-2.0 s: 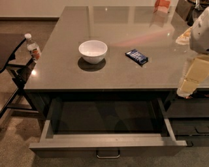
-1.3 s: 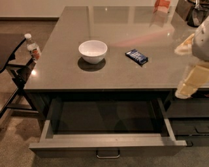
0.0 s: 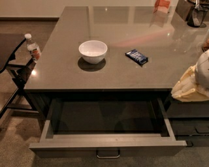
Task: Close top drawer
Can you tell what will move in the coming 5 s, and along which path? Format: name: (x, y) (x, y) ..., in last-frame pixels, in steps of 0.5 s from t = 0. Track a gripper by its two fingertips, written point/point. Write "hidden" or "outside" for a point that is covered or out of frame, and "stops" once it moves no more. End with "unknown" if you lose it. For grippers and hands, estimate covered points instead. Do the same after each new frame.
dark gray drawer with metal handle: (107, 129) (107, 129) (107, 129) (107, 129) (107, 129) (107, 129) (107, 129) (107, 129) (107, 129) (107, 127) (107, 120)
robot gripper with yellow fingers: (172, 93)/(173, 97) (169, 107)/(170, 112) (164, 127)/(165, 132) (157, 139)/(158, 144) (154, 148)/(155, 153) (151, 152)/(151, 158) (144, 156)/(145, 161) (144, 153)/(144, 159) (143, 153)/(144, 158) (144, 148)/(144, 160) (144, 132)/(147, 166)

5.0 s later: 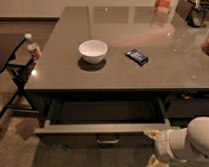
dark gray drawer with metal handle: (107, 120) (107, 113) (106, 109) stops
robot gripper with yellow fingers: (144, 132)/(147, 166) (142, 121)/(140, 141) (141, 117)/(140, 125) (142, 109)/(138, 138) (138, 106)/(135, 152) (138, 106)/(135, 151) (138, 104)/(135, 149) (138, 121)/(136, 151) (136, 132)/(135, 140) (132, 130)/(132, 133) (132, 127)/(132, 130)

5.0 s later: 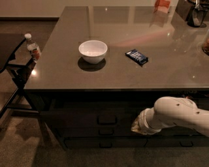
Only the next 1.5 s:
dark gray drawer with metal handle: (106, 109) (106, 109) (106, 106) (106, 103)
robot gripper with yellow fingers: (132, 127)/(132, 130) (132, 124)/(130, 136) (133, 116)/(131, 144) (135, 110)/(133, 149)

